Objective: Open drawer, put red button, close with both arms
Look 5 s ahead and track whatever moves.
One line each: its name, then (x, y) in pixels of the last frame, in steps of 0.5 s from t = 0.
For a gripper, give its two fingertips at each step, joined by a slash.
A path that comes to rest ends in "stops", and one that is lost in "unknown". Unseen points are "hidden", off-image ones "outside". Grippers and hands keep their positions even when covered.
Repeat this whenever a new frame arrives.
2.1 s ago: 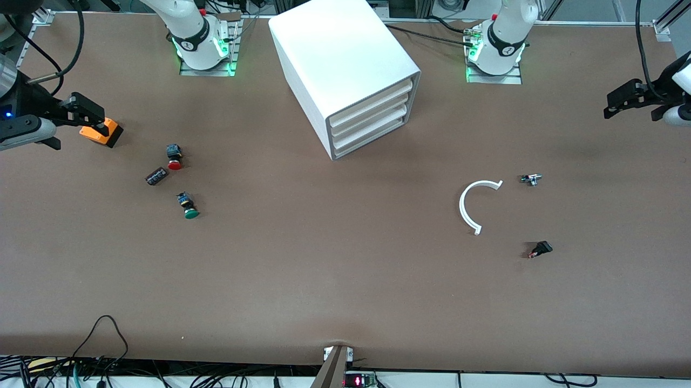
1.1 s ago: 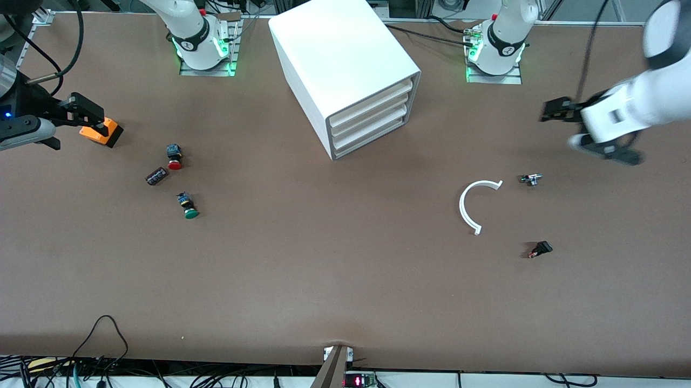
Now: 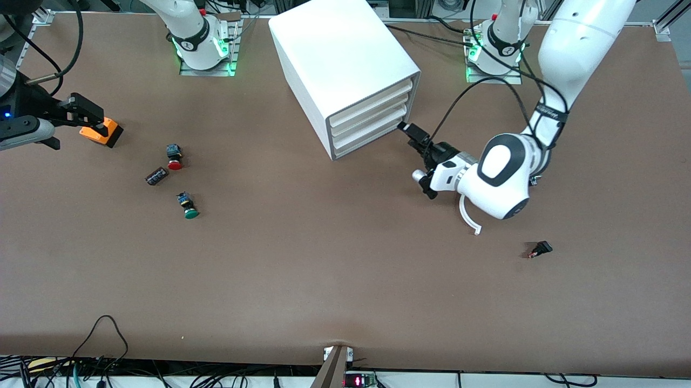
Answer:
white cabinet drawer: (351, 85) (351, 85) (351, 85) (351, 85) (351, 86) (355, 91) (359, 98) (365, 106) (372, 116) (379, 125) (380, 127)
robot's left gripper: (400, 125)/(410, 140) (382, 128)/(385, 138) (369, 119)/(371, 127) (359, 111)/(360, 117) (358, 115)/(359, 117) (362, 123)/(362, 125) (366, 131)/(366, 133) (372, 140)/(372, 142) (379, 148)/(379, 150) (388, 156)/(388, 158) (392, 161)/(394, 164)
robot's right gripper: (61, 145)/(105, 134) (61, 145)/(105, 134) (61, 145)/(105, 134) (60, 148)/(104, 137) (76, 162)/(117, 151) (89, 173)/(128, 163) (114, 181)/(150, 170) (137, 184)/(168, 171) (146, 168)/(174, 157) (152, 163)/(177, 153) (159, 162)/(181, 154)

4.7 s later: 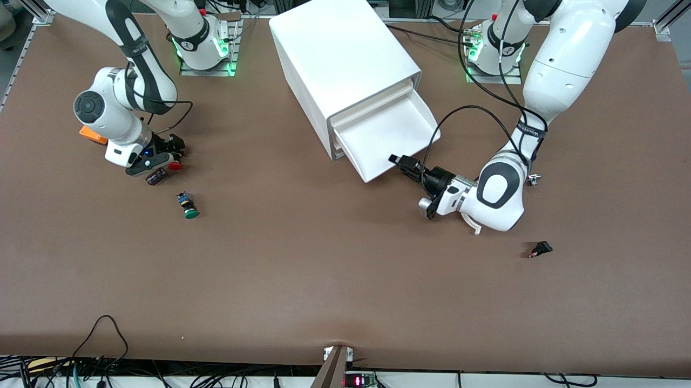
red push button: (174, 156) (174, 156) (175, 160) (181, 171) (254, 170) hidden hidden hidden (378, 142) (375, 139) (372, 137)
robot's left gripper: (388, 157)/(389, 159) (404, 163)/(410, 167) (453, 172)/(472, 181) (527, 167)/(557, 179) (534, 178)/(569, 179) (530, 178)/(565, 179) (521, 188)/(556, 182) (485, 195)/(517, 186) (443, 193)/(472, 181) (411, 184)/(437, 170) (394, 172)/(419, 158)
robot's right gripper: (155, 163)/(180, 154) (164, 161)/(179, 155) (170, 163)/(181, 159) (174, 173)/(186, 168) (250, 170)/(264, 169) (347, 148)/(361, 149) (373, 141)/(386, 143) (369, 141)/(386, 145) (338, 145)/(371, 152) (241, 152)/(282, 156) (170, 162)/(212, 159)

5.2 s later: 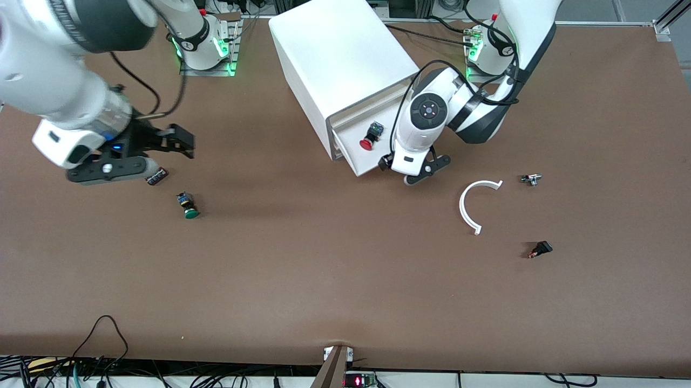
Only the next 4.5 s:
white cabinet drawer: (374, 119) (365, 107) (357, 95) (351, 85) stops
robot's left gripper: (388, 166)/(413, 152) (370, 149)/(396, 137) (357, 136)/(384, 125) (353, 132)/(380, 121) (363, 148)/(389, 136) (404, 177)/(433, 167) (454, 188)/(485, 180) (517, 182)/(552, 175) (568, 159)/(608, 155) (598, 136)/(642, 133)
robot's right gripper: (149, 160)/(191, 155) (91, 154)/(130, 143) (94, 141)/(133, 128) (87, 144)/(128, 131) (78, 147)/(120, 134) (68, 157)/(110, 146) (74, 149)/(115, 137) (76, 145)/(116, 133) stops

